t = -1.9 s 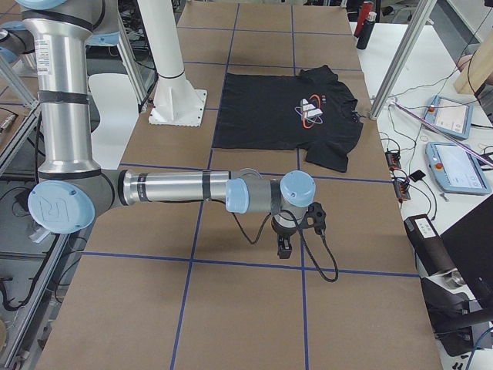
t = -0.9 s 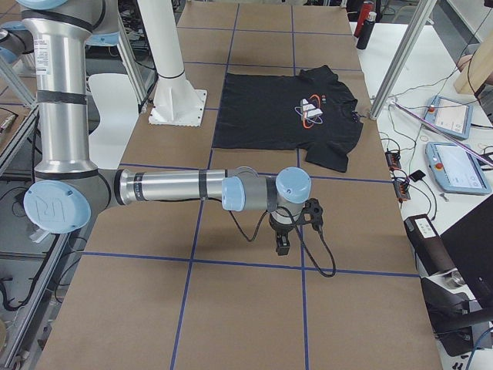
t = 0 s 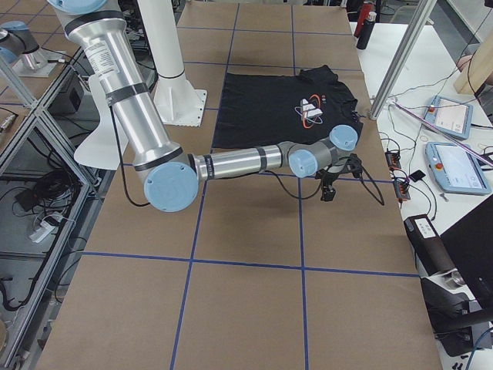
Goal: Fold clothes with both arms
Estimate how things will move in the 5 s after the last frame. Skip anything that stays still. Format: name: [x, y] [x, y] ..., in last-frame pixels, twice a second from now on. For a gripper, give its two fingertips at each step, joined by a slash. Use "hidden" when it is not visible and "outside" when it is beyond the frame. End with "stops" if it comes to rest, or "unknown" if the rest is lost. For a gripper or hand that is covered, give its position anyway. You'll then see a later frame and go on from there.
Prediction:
robot's right gripper: [314, 181]/[320, 201] [335, 164]/[338, 181] [342, 160]/[342, 174] [344, 163]/[344, 174] [343, 165]/[343, 174] [344, 166]/[344, 174] [345, 170]/[345, 170] [344, 146]/[344, 146] [329, 122]/[329, 122] [327, 118]/[327, 118] [325, 119]/[325, 119]

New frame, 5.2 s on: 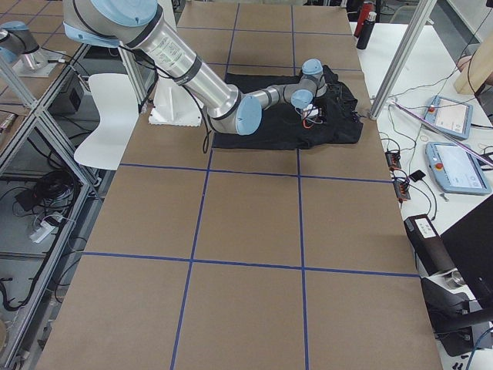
robot's left gripper: outside [300, 1]/[297, 6] [307, 27]/[303, 32] [322, 47]/[319, 52] [326, 58]/[325, 62] [326, 63]/[325, 66] [326, 66]/[325, 68] [328, 66]/[328, 66] [323, 72]/[323, 72] [326, 81]/[326, 81] [331, 83]/[331, 83]
robot's right gripper: [324, 115]/[324, 121] [320, 103]/[318, 117] [309, 115]/[305, 132] [296, 125]/[292, 144] [295, 126]/[291, 144] [296, 127]/[292, 145] stops

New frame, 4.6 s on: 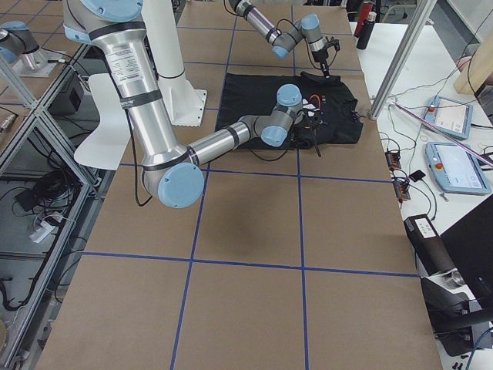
robot's left gripper: [328, 81]/[328, 81] [330, 84]/[330, 84] [328, 82]/[330, 85] [307, 68]/[308, 70] [294, 60]/[295, 60] [293, 58]/[294, 58] [292, 60]/[293, 61] [291, 62]/[292, 63] [290, 63]/[292, 64] [288, 65]/[290, 65] [262, 63]/[266, 63]
robot's right gripper: [299, 127]/[295, 145] [300, 128]/[296, 146] [300, 127]/[296, 145] [285, 128]/[276, 144] [241, 142]/[230, 156] [218, 143]/[209, 155] [216, 134]/[209, 143] [215, 139]/[209, 147] [214, 144]/[210, 149] [212, 145]/[212, 146] [207, 141]/[207, 141]

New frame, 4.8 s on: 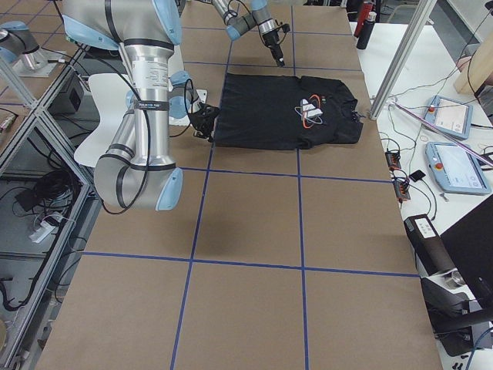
black printed T-shirt: [286, 113] [284, 113] [282, 114] [280, 115] [280, 115] [280, 115] [280, 115] [277, 114] [272, 112] [267, 110] [275, 113]
robot's left gripper: [278, 66]/[281, 66] [245, 62]/[249, 64] [227, 68]/[231, 71] [222, 72]/[225, 75] [222, 72]/[225, 76] [223, 73]/[225, 76] [225, 75]/[225, 75] [222, 70]/[222, 70] [213, 61]/[213, 61] [211, 51]/[211, 51] [236, 52]/[236, 52]
robot's right gripper: [211, 142]/[210, 142] [204, 140]/[204, 140] [204, 141]/[204, 141] [204, 141]/[204, 141] [204, 142]/[204, 142] [205, 142]/[205, 142] [205, 142]/[205, 142] [205, 142]/[205, 142] [199, 140]/[199, 140] [201, 130]/[200, 131] [232, 117]/[232, 117]

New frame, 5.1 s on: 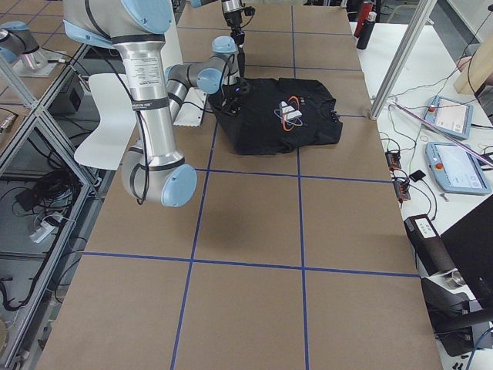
black printed T-shirt: [277, 113] [285, 113] [294, 113] [298, 112] stops
robot's left gripper: [241, 53]/[241, 53] [275, 51]/[275, 51] [291, 51]/[291, 51] [298, 48]/[298, 48] [303, 47]/[303, 47] [310, 55]/[310, 55] [314, 60]/[314, 60] [315, 61]/[318, 62] [316, 59]/[319, 61] stops
robot's right gripper: [237, 115]/[237, 116] [271, 121]/[271, 121] [299, 128]/[299, 128] [312, 129]/[312, 129] [319, 128]/[319, 128] [326, 133]/[326, 133] [326, 138]/[325, 139] [329, 134]/[326, 137] [308, 130]/[300, 139] [283, 131]/[272, 143] [275, 137]/[264, 149]

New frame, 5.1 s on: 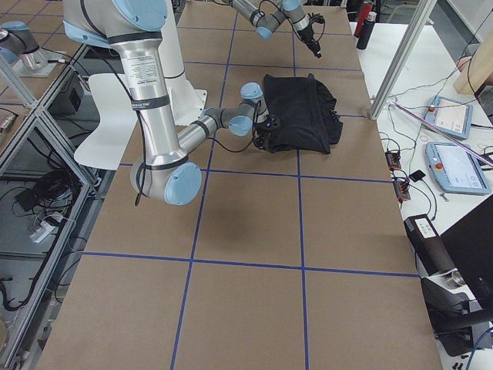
black printed T-shirt: [300, 114] [300, 114] [297, 115] [285, 120] [272, 124] [260, 128] [254, 129] stops
robot's left gripper: [316, 56]/[319, 57] [317, 53]/[320, 54] [316, 52]/[319, 53] [316, 52]/[318, 54] [310, 52]/[312, 53] [298, 52]/[301, 52] [281, 59]/[285, 59] [268, 73]/[272, 75] [263, 78]/[266, 81] [261, 82]/[264, 85] [260, 83]/[263, 86]
robot's right gripper: [274, 138]/[264, 149] [272, 143]/[267, 149] [268, 144]/[268, 144] [250, 141]/[249, 142] [212, 139]/[211, 139] [192, 131]/[190, 133] [202, 125]/[194, 132] [240, 116]/[227, 129] [255, 119]/[241, 132] [258, 122]/[244, 135] [259, 125]/[245, 138]

